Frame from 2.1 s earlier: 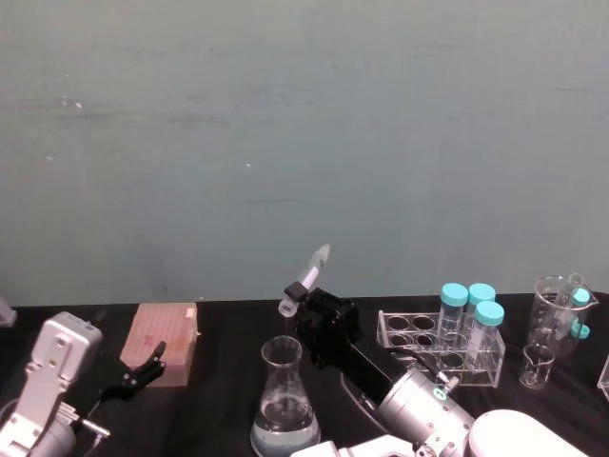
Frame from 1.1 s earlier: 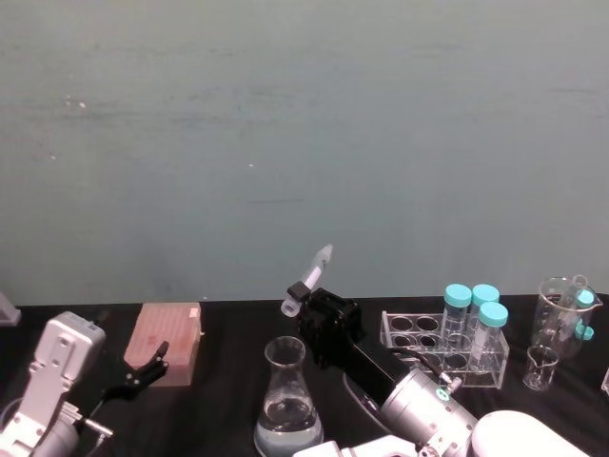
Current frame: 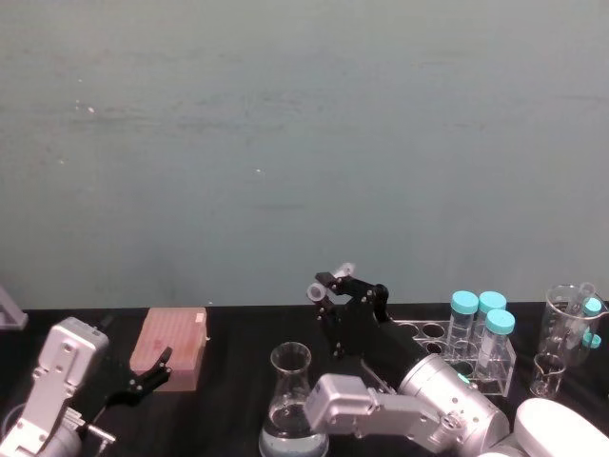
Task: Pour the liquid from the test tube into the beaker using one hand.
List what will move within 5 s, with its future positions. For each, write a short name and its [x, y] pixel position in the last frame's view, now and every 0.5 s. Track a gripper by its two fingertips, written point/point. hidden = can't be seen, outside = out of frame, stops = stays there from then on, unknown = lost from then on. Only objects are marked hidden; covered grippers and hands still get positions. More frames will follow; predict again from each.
clear plastic test tube: [332, 282] [343, 282] [366, 280] [383, 291] [384, 302] [384, 312] [384, 321] [384, 325] [385, 325] [386, 326] [387, 331]
right gripper: [322, 276]/[320, 295] [344, 268]/[334, 284] [372, 263]/[358, 277] [389, 272]/[375, 285] [389, 283]/[374, 295] [389, 293]/[374, 306] [390, 301]/[373, 313] [391, 305]/[373, 317] [391, 305]/[373, 317] [392, 303]/[371, 317] [392, 298]/[367, 320]

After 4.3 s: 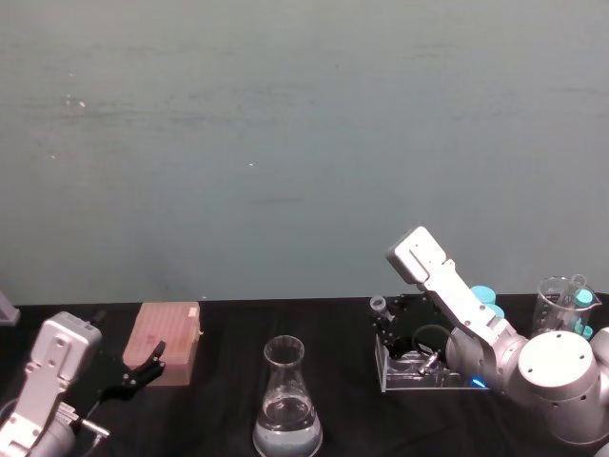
clear plastic test tube: [385, 325] [387, 329] [388, 334] [389, 337] stops
right gripper: [392, 305]/[373, 316] [392, 300]/[369, 319] [391, 294]/[365, 322] [392, 290]/[361, 325] [396, 288]/[360, 327] [399, 286]/[359, 329] stops

